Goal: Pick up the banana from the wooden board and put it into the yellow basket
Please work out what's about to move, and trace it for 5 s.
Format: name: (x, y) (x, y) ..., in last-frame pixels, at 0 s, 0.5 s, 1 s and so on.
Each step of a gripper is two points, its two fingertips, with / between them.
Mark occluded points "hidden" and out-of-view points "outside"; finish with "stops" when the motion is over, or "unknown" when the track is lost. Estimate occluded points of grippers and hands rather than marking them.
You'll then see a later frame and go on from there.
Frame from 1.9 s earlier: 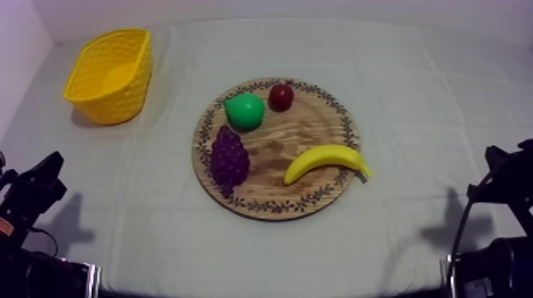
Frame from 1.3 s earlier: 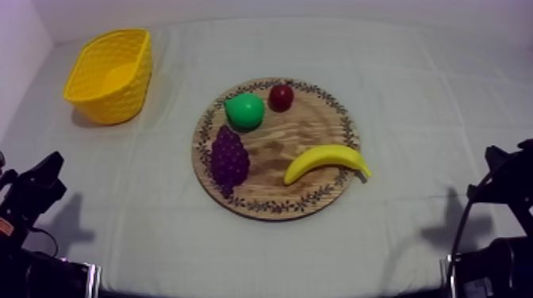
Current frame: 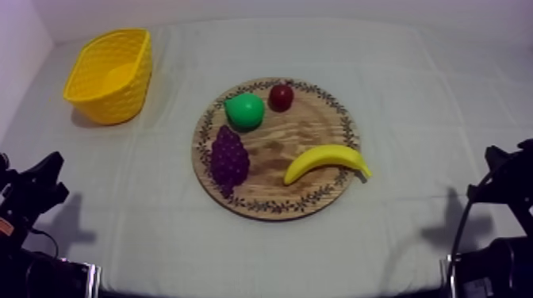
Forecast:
robot's left gripper: (61, 157)/(61, 157) (61, 157)/(61, 157) (56, 150)/(56, 150) (37, 83)/(37, 83) outside (219, 12)/(219, 12) (255, 114)/(255, 114) (232, 106)/(264, 162) (238, 121)/(271, 177) (274, 136)/(300, 189) (294, 135)/(318, 181)

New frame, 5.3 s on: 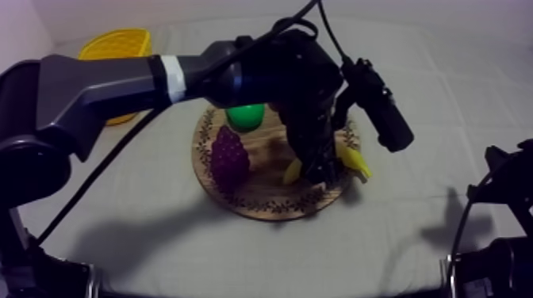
yellow banana: (327, 160) (329, 159) (326, 139) (276, 54) (146, 8) (101, 36) (114, 58) (116, 79) hidden hidden hidden
robot's left gripper: (299, 133)/(321, 177) (304, 152)/(316, 181) (305, 139)/(315, 157) (251, 47)/(267, 62) (118, 6)/(134, 12) (91, 52)/(107, 54) (103, 72)/(119, 73) (102, 73)/(122, 74) (112, 66)/(121, 67) (101, 77)/(101, 78) (64, 135)/(65, 135)

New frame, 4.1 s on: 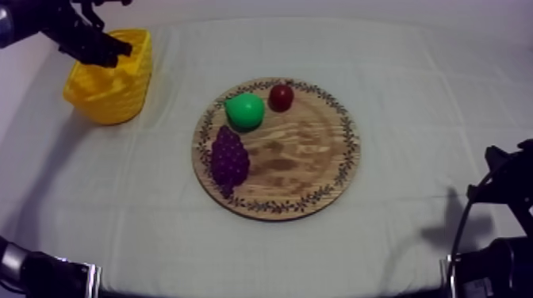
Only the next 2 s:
robot's left gripper: (113, 66)/(119, 67) (93, 88)/(93, 88) (61, 146)/(62, 146) (56, 167)/(56, 167) (56, 167)/(56, 167)

